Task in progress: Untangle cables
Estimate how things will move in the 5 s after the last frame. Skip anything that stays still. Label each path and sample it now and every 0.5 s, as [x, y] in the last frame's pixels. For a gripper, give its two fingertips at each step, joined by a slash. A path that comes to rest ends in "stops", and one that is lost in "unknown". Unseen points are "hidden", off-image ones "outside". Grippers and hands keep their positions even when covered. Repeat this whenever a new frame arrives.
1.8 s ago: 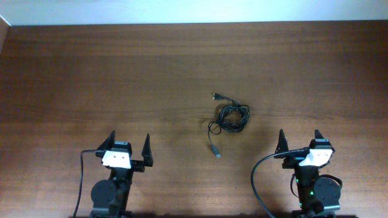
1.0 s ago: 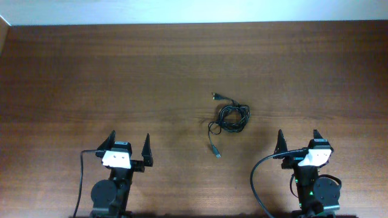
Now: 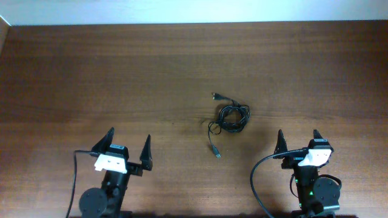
tangled black cables: [231, 119] [231, 119] [231, 119] [231, 119] [231, 119] [231, 120] [214, 114] [200, 111] [211, 124] [219, 129] [178, 100]
robot's left gripper: [115, 129]/[149, 135] [130, 92]/[162, 104] [179, 89]/[203, 101] [203, 93]/[224, 106] [220, 102]/[232, 111] [225, 110]/[227, 112] [201, 100]/[201, 100] [187, 104]/[187, 104] [206, 114]/[206, 114] [217, 120]/[217, 120] [161, 85]/[161, 85]
robot's right gripper: [281, 131]/[313, 131] [281, 131]/[313, 131] [281, 131]/[313, 131] [281, 131]/[313, 131] [281, 131]/[313, 131] [281, 131]/[313, 131] [281, 131]/[313, 131] [249, 150]/[265, 139] [239, 141]/[247, 140] [229, 136]/[229, 137] [224, 145]/[224, 144]

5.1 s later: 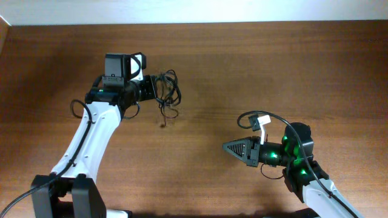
tangled black cables: [168, 92] [203, 114] [217, 123] [212, 117] [199, 103] [206, 109] [222, 119] [211, 112] [193, 118] [214, 126] [216, 132]
robot's left gripper: [156, 85]/[156, 85] [195, 102]/[195, 102] [217, 115]/[217, 115] [209, 125]/[209, 125] [195, 91]/[195, 91] [200, 95]/[200, 95] [224, 106]/[224, 106] [201, 96]/[201, 96] [193, 100]/[193, 100] [212, 109]/[212, 109] [202, 106]/[202, 106]
robot's right gripper: [223, 146]/[223, 146] [227, 126]/[229, 126] [212, 131]/[216, 131] [233, 112]/[233, 112] [236, 123]/[239, 125] [229, 123]/[233, 126] [232, 122]/[232, 122] [227, 128]/[227, 128] [226, 129]/[228, 127] [218, 126]/[221, 127] [215, 132]/[215, 132]

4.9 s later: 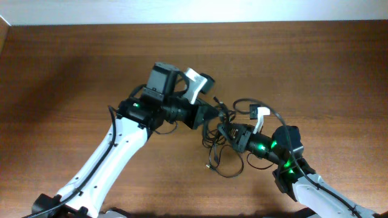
tangled black cables: [218, 132] [208, 131] [197, 130] [187, 130] [177, 148] [175, 150] [189, 139] [206, 125] [202, 118] [198, 107] [205, 111]
robot's left gripper: [220, 115]/[220, 115] [179, 95]/[179, 95] [168, 103]/[168, 103] [164, 126]/[165, 120] [154, 122]/[171, 100] [139, 130]/[166, 130] [176, 136]/[176, 136] [200, 124]/[200, 124] [173, 126]/[173, 126] [191, 102]/[191, 102] [204, 112]/[204, 112]
robot's right gripper: [219, 125]/[219, 125] [212, 151]/[214, 149] [211, 148]/[222, 145] [212, 153]/[225, 153] [213, 154]/[225, 154] [213, 156]/[226, 157] [214, 153]/[225, 151] [221, 126]/[230, 121] [214, 131]/[214, 131] [219, 136]/[229, 132] [226, 114]/[237, 112]

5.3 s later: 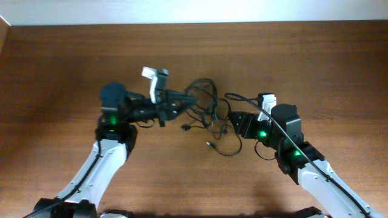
tangled black cables: [208, 113] [179, 108] [181, 113] [185, 120] [178, 114] [184, 113] [185, 121] [193, 123] [202, 122] [200, 130] [201, 133]
robot's left gripper: [196, 101]/[196, 101] [165, 94]/[165, 94] [166, 106]/[166, 106] [169, 111]/[169, 111] [168, 88]/[168, 88] [176, 99]/[176, 99] [181, 107]/[181, 107] [192, 109]/[193, 107] [187, 110]/[187, 110] [206, 110]/[206, 110] [199, 114]/[208, 115]
robot's right gripper: [232, 115]/[243, 116] [222, 121]/[234, 120] [192, 147]/[199, 144] [195, 128]/[203, 128] [195, 152]/[195, 152] [198, 157]/[207, 154] [201, 135]/[210, 126] [204, 127]/[204, 127] [215, 127]/[215, 126] [200, 138]/[200, 138] [202, 140]/[202, 140]

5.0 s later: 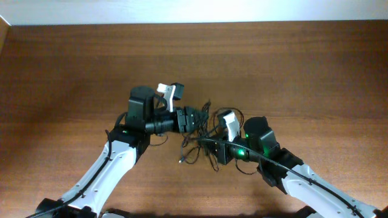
tangled black cables: [201, 133] [188, 143] [186, 144] [187, 142] [191, 133] [194, 123] [190, 115] [180, 116] [178, 119] [187, 122] [185, 118]
robot's left gripper: [198, 115]/[208, 116] [188, 125]/[192, 125] [157, 123]/[180, 120] [187, 136]/[188, 136] [194, 121]/[194, 121] [200, 122]/[200, 122] [166, 99]/[166, 99] [163, 103]/[163, 103] [168, 107]/[168, 107] [178, 106]/[178, 106] [178, 104]/[178, 104]
robot's right gripper: [202, 142]/[203, 141] [203, 148]/[207, 146] [207, 155]/[218, 151] [207, 155]/[218, 151] [200, 141]/[213, 135] [207, 122]/[220, 119] [232, 113]/[245, 114] [214, 112]/[223, 103] [191, 111]/[205, 96] [211, 96]/[211, 96] [227, 109]/[245, 104]

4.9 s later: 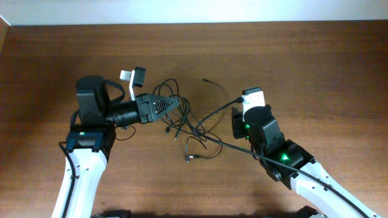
tangled black cables: [184, 117] [189, 124] [192, 127] [176, 125] [174, 131] [189, 101] [159, 128] [170, 122] [166, 121] [166, 121] [195, 117]
robot's left gripper: [177, 102]/[177, 102] [180, 116]/[180, 116] [180, 117]/[180, 117] [159, 103]/[159, 103] [163, 126]/[180, 114] [185, 78]/[192, 74] [137, 105]/[165, 98] [181, 75]/[209, 79] [131, 105]/[162, 96] [138, 135]/[160, 117] [186, 111]/[187, 111]
robot's right gripper: [234, 107]/[247, 104] [190, 119]/[207, 99] [212, 92]/[212, 92] [206, 136]/[228, 125] [202, 147]/[224, 134] [196, 141]/[217, 130] [197, 141]/[218, 131] [217, 138]/[240, 132] [220, 137]/[244, 132] [220, 143]/[244, 139] [220, 143]/[244, 139]

